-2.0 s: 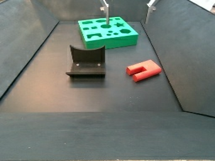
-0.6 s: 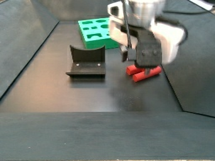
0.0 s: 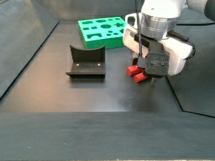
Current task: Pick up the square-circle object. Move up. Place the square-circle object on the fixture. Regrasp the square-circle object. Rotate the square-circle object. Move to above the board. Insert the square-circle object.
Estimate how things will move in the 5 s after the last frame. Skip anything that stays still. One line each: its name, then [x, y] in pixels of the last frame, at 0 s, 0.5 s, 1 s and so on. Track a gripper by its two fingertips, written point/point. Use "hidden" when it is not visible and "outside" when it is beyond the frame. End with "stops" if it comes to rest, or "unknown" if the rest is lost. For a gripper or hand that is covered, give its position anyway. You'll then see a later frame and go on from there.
red two-pronged square-circle object: [145, 71] [146, 71] [147, 72] [147, 71] [149, 62] [152, 49] [157, 32] [155, 18] [138, 14] [125, 13] [113, 12]
gripper: [134, 68]/[151, 81] [137, 73]/[145, 79] [138, 73]/[145, 79] [138, 75]/[146, 81] [140, 66]/[148, 72] [142, 52]/[151, 58] [146, 36]/[156, 41] [145, 22]/[157, 27] [129, 18]/[143, 22] [116, 17]/[131, 19] [105, 19]/[119, 20]

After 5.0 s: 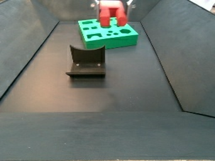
red two-pronged square-circle object: [113, 12] [101, 12] [88, 13] [88, 31] [88, 48] [87, 57] stops
gripper: [105, 19]/[119, 20] [94, 21]/[107, 21] [82, 21]/[95, 20] [81, 38]/[94, 38] [82, 57]/[93, 56] [82, 64]/[92, 64] [74, 59]/[98, 58] [70, 42]/[97, 42] [69, 24]/[97, 22] [71, 5]/[99, 3] [71, 7]/[98, 3]

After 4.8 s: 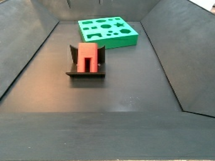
red two-pronged square-circle object: [88, 58] [88, 58] [88, 58] [88, 58] [88, 58] [88, 58] [88, 58] [88, 58] [90, 56] [94, 52] [107, 36]
gripper: [71, 6]/[98, 3] [70, 7]/[98, 4] [70, 7]/[99, 4] [70, 5]/[100, 4] [70, 4]/[100, 3] [74, 24]/[102, 21] [77, 43]/[102, 40] [77, 55]/[101, 53] [77, 55]/[101, 53] [88, 52]/[99, 51] [101, 35]/[113, 34]

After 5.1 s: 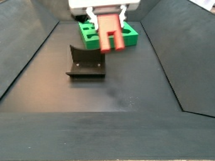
red two-pronged square-circle object: [111, 33] [128, 11] [144, 0] [137, 1] [136, 3] [139, 3] stops
gripper: [104, 32]/[116, 31] [120, 11]/[134, 10] outside outside outside outside outside outside outside outside outside

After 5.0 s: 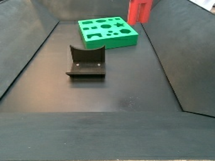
red two-pronged square-circle object: [140, 3] [140, 3] [141, 4] [138, 22] [135, 42] [133, 54] stops
gripper: outside outside outside [143, 21]/[131, 21] [140, 39]/[128, 39] [141, 52]/[122, 52] [145, 42]/[120, 42] [148, 32]/[122, 33] [146, 31]/[124, 36] [142, 29]/[128, 38] [138, 28]/[132, 39]

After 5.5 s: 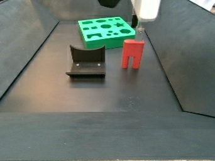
red two-pronged square-circle object: [133, 54] [133, 54] [133, 54] [133, 54] [133, 54] [133, 54] [135, 50] [141, 42] [146, 33] [154, 20] [159, 8]
gripper: [133, 28]/[137, 40] [130, 28]/[142, 40] [126, 29]/[146, 39] [123, 30]/[148, 37] [122, 32]/[149, 35] [122, 34]/[149, 34] [122, 46]/[146, 47] [127, 54]/[138, 54] [136, 40]/[147, 41] [146, 20]/[158, 22] outside

